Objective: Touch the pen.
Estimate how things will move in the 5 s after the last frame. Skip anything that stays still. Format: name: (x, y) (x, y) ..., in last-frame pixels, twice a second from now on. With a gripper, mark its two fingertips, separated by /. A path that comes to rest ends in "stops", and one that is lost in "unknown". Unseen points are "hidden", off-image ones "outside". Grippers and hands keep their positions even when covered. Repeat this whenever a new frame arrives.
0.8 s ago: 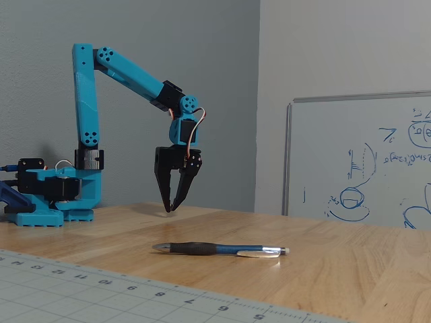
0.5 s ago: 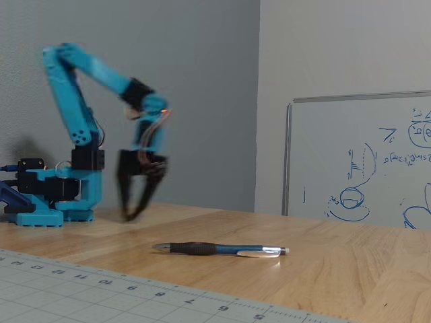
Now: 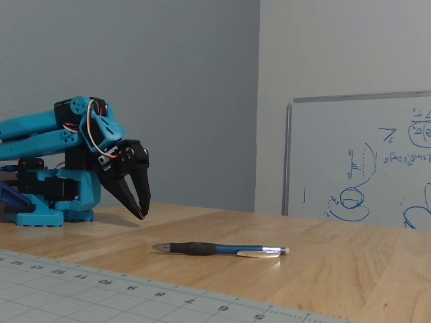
black robot gripper: (141, 219)/(144, 216) (120, 211)/(123, 208) (82, 202)/(83, 200) (39, 173)/(39, 170) (29, 145)/(29, 141) (19, 181)/(18, 178) (18, 250)/(16, 248) (17, 224)/(15, 222) (21, 166)/(20, 163) (65, 179)/(65, 176) (106, 213)/(106, 212)

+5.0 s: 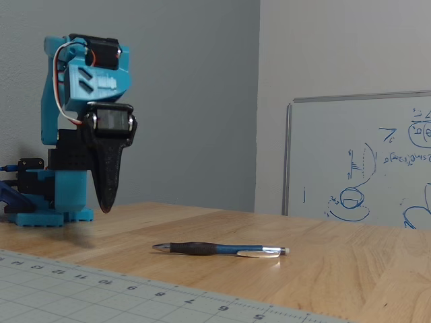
black robot gripper: (106, 213)/(106, 212) (137, 217)/(138, 215) (180, 211)/(182, 209) (187, 213)/(190, 210) (194, 214)/(197, 212) (201, 215)/(204, 213) (198, 226)/(201, 224) (195, 237)/(197, 235) (190, 242)/(192, 240) (186, 243)/(189, 241) (186, 243)/(189, 241)

